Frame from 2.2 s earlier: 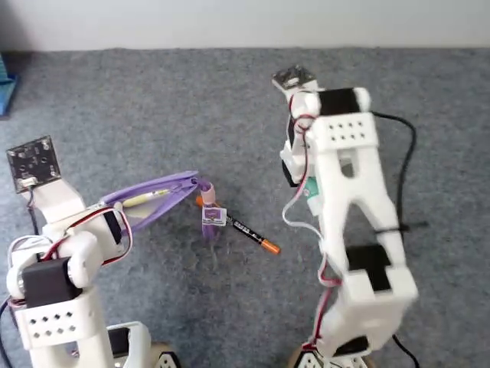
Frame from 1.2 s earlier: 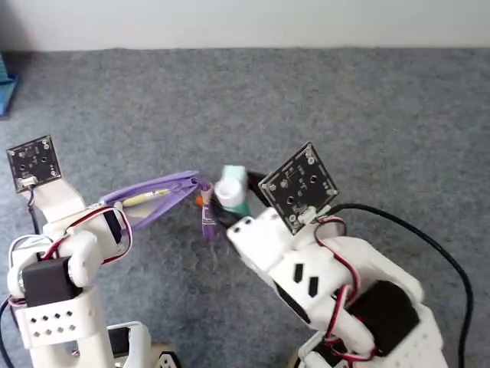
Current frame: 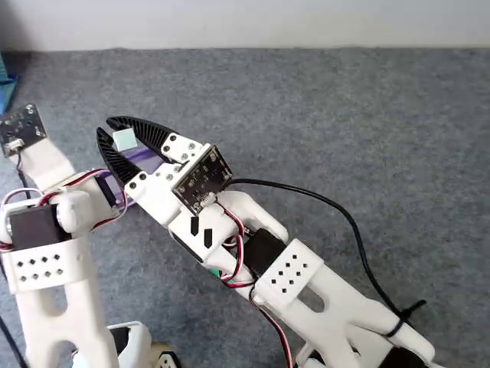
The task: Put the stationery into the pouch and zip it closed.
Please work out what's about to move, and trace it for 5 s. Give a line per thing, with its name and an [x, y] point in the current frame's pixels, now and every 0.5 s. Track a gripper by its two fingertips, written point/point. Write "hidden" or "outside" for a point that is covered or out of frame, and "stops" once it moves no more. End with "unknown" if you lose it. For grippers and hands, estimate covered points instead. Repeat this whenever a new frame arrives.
purple mesh zipper pouch: [133, 175] [135, 178] [135, 176] [135, 176] [135, 174] [124, 170] [116, 167] stops
green and white glue stick: [228, 279] [228, 279] [228, 279] [228, 279] [228, 279] [228, 279] [227, 280] [228, 284] hidden [126, 139] [108, 139]
pale green eraser: [126, 141] [157, 144] hidden [186, 323] stops
left gripper: [99, 191]/[94, 186] [100, 191]/[96, 186] [100, 191]/[95, 186] [100, 191]/[95, 186] [95, 190]/[90, 184] [85, 190]/[81, 184] [79, 190]/[74, 185] stops
right gripper: [98, 128]/[107, 120] [134, 135]/[143, 129] [130, 139]/[149, 125] [140, 140]/[150, 132] [205, 202]/[211, 195] [217, 252]/[232, 239] [214, 281]/[235, 265] [217, 287]/[234, 274] [218, 261]/[235, 248] [150, 183]/[176, 165] [89, 142]/[115, 122]

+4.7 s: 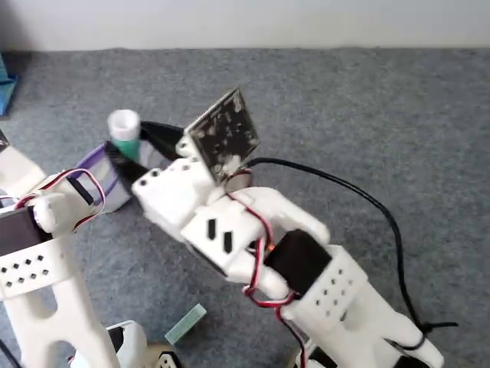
green and white glue stick: [126, 139] [96, 140] hidden hidden hidden hidden hidden hidden hidden hidden hidden
black marker with orange caps: [238, 225] hidden hidden [238, 225] [238, 225] [239, 224] [239, 220] [231, 215] [222, 211] [154, 167] [94, 140]
right gripper: [106, 144]/[138, 123] [77, 141]/[100, 122] [142, 173]/[165, 156] [207, 204]/[230, 190] [221, 218]/[244, 204] [219, 222]/[236, 209] [229, 214]/[239, 207] [220, 206]/[229, 199] [210, 199]/[220, 192] [129, 149]/[144, 139] [62, 124]/[80, 110]

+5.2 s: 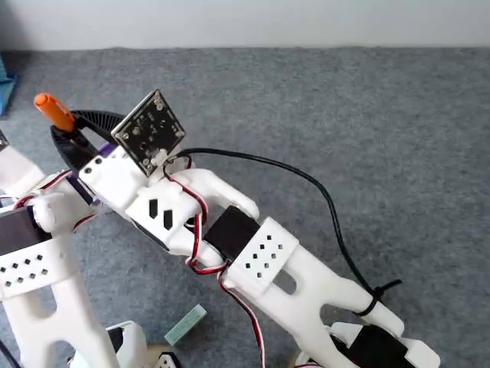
purple mesh zipper pouch: [118, 168] [118, 168] [114, 167] [93, 165] [76, 165] stops
black marker with orange caps: [83, 142] [106, 186] [106, 186] hidden hidden hidden hidden hidden hidden hidden hidden
left gripper: [79, 190]/[74, 185] [79, 190]/[74, 185] [76, 191]/[71, 186] [59, 195]/[54, 190] [46, 200]/[41, 195] stops
right gripper: [52, 127]/[69, 113] [124, 155]/[150, 132] [225, 258]/[246, 241] [205, 306]/[221, 282] [189, 335]/[197, 305] [187, 336]/[194, 305] [184, 337]/[193, 307] [188, 335]/[196, 307] [183, 327]/[196, 300] [179, 318]/[195, 293] [179, 318]/[200, 295]

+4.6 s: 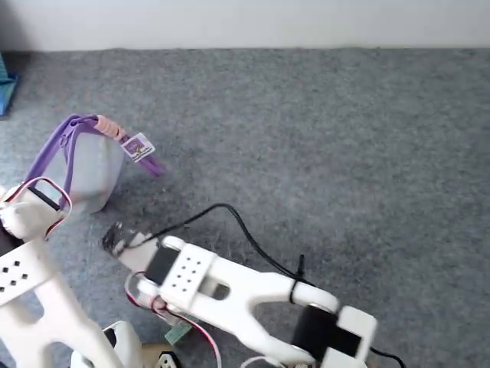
pale green eraser: [186, 324] [186, 324] [186, 324] [187, 323] [189, 319] [192, 315] hidden hidden [190, 259] [191, 255] hidden
right gripper: [178, 317]/[195, 291] [179, 318]/[201, 295] [181, 319]/[207, 300] [192, 319]/[219, 302] [215, 317]/[240, 300] [239, 315]/[262, 299] [223, 317]/[239, 301] [190, 315]/[198, 298] [194, 267]/[204, 252] [194, 261]/[211, 241] [190, 268]/[204, 244]

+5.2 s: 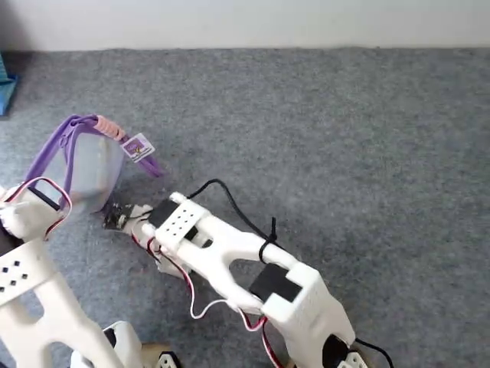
purple mesh zipper pouch: [76, 165] [76, 165] [76, 165] [83, 168] [102, 175] [106, 176] [107, 176] stops
pale green eraser: hidden [191, 255] [228, 244] [181, 198] [79, 127] [76, 129] [90, 140] [100, 159] [106, 177] stops
left gripper: [46, 200]/[41, 195] [46, 200]/[41, 195] [46, 200]/[41, 195] [51, 198]/[47, 194] [64, 194]/[59, 189] stops
right gripper: [188, 271]/[201, 245] [203, 268]/[212, 254] [219, 253]/[235, 239] [171, 202]/[188, 187] [63, 131]/[84, 115] [59, 137]/[84, 123] [72, 145]/[98, 130] [114, 136]/[137, 125] [142, 133]/[159, 127] [104, 164]/[109, 158] [126, 156]/[131, 150]

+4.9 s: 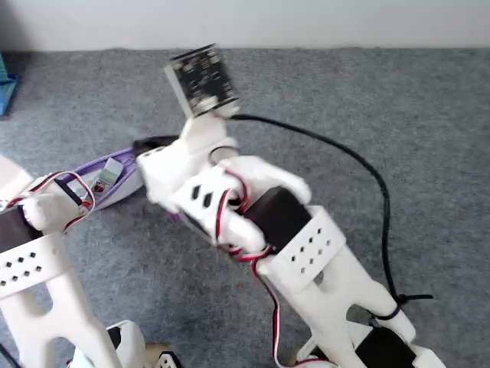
purple mesh zipper pouch: [109, 176] [109, 192] [108, 179] [108, 179] [108, 179] [107, 179] [113, 182] [182, 159] [207, 161] [231, 162] [239, 162]
pale green eraser: [107, 176] hidden [95, 189] [95, 189] [95, 189] [95, 189] [100, 189] hidden hidden hidden hidden
left gripper: [67, 193]/[63, 188] [70, 193]/[65, 188] [66, 193]/[61, 188] [66, 193]/[61, 188] [66, 193]/[61, 188] [66, 193]/[61, 188] [72, 192]/[67, 187] [186, 120]/[181, 113] [194, 144]/[192, 137] [203, 167]/[202, 160] [228, 194]/[188, 175]
right gripper: [133, 146]/[139, 141] [97, 192]/[103, 186] [178, 194]/[189, 182] [165, 188]/[180, 174] [151, 182]/[171, 165] [147, 176]/[162, 165] [168, 182]/[183, 171] [198, 228]/[217, 215] [216, 205]/[235, 193] [234, 182]/[254, 171] [240, 176]/[258, 166]

